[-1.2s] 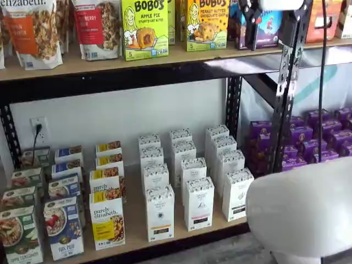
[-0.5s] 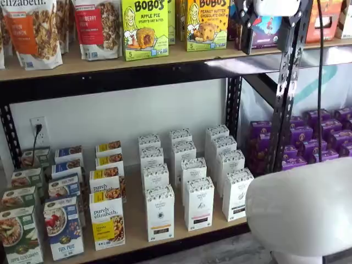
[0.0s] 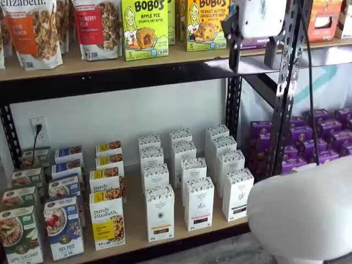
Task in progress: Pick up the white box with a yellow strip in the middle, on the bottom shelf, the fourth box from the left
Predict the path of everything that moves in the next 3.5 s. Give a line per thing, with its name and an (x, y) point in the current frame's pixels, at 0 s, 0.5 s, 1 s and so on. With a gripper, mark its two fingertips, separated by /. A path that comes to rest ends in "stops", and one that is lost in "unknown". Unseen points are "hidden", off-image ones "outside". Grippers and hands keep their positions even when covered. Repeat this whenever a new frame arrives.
gripper: (235, 68)/(267, 64) (218, 91)/(248, 86) (195, 107)/(224, 103) (181, 127)/(208, 124) (175, 149)/(201, 145) (170, 165)/(194, 160) (165, 176)/(188, 172) (160, 187)/(183, 182)

